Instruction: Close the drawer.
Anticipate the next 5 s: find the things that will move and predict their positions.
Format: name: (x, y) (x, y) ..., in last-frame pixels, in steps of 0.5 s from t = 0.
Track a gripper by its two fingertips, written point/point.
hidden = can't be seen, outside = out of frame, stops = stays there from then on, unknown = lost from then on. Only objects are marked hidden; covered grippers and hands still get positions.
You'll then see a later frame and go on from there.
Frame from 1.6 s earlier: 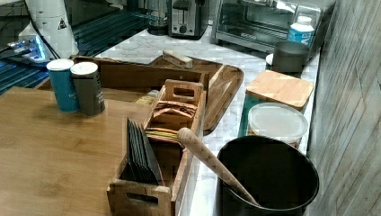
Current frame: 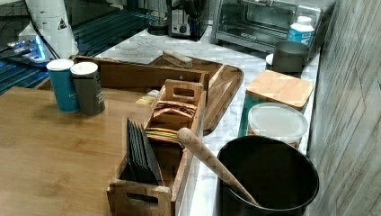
wooden drawer: (121, 91) (121, 91) (121, 91) (121, 91) (115, 101) (108, 110) hidden hidden hidden hidden hidden
robot gripper: (196, 40)/(193, 37) (181, 48)/(179, 45) (166, 56)/(164, 53) (152, 65)/(149, 62) (146, 75)/(144, 72) (142, 87)/(140, 84) (133, 103)/(129, 99) (129, 109)/(124, 105) stops

